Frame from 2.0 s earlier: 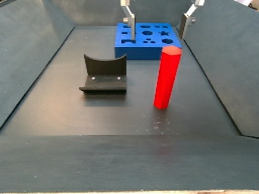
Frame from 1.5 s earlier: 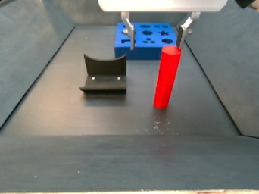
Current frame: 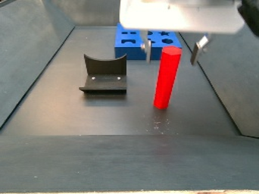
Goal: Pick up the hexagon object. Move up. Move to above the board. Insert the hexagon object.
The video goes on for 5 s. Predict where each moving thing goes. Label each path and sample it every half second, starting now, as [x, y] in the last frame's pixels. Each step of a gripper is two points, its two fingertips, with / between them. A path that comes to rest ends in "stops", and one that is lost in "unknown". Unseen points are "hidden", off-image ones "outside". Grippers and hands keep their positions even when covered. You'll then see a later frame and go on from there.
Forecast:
red hexagonal peg: [167, 77] [168, 77] [170, 76] [170, 74] [174, 58] [202, 47] [192, 31] [182, 15] [167, 7] [151, 2] hidden
gripper: [151, 61]/[189, 63] [162, 66]/[179, 67] [163, 65]/[180, 66] [164, 64]/[181, 65] [168, 43]/[186, 44] [193, 31]/[217, 32] outside/[239, 0] outside outside outside outside

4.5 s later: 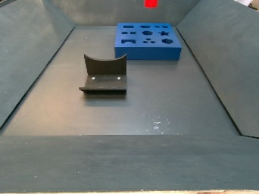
red hexagonal peg: [151, 2] hidden [154, 4] [164, 9] [170, 14] [169, 16] [169, 18] [171, 20] [169, 22] [165, 24] [163, 27]
blue board with shaped holes: [148, 41] [148, 41] [148, 41] [148, 41] [148, 41] [148, 41] [148, 41] [148, 41] [146, 41] [143, 42] [142, 42]
gripper: outside outside outside outside [166, 1]/[178, 0] [166, 1]/[178, 1] [164, 4]/[176, 4] [167, 6]/[179, 5] [161, 8]/[172, 8] [160, 12]/[171, 11] [157, 19]/[168, 18]

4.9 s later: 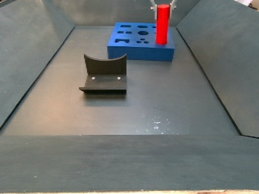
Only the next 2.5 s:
red hexagonal peg: [162, 26] [167, 29] [171, 30] [171, 30] stops
blue board with shaped holes: [141, 42] [146, 43] [149, 43] stops
gripper: [157, 18]/[168, 18] [160, 20]/[171, 19] [165, 24]/[176, 23] stops

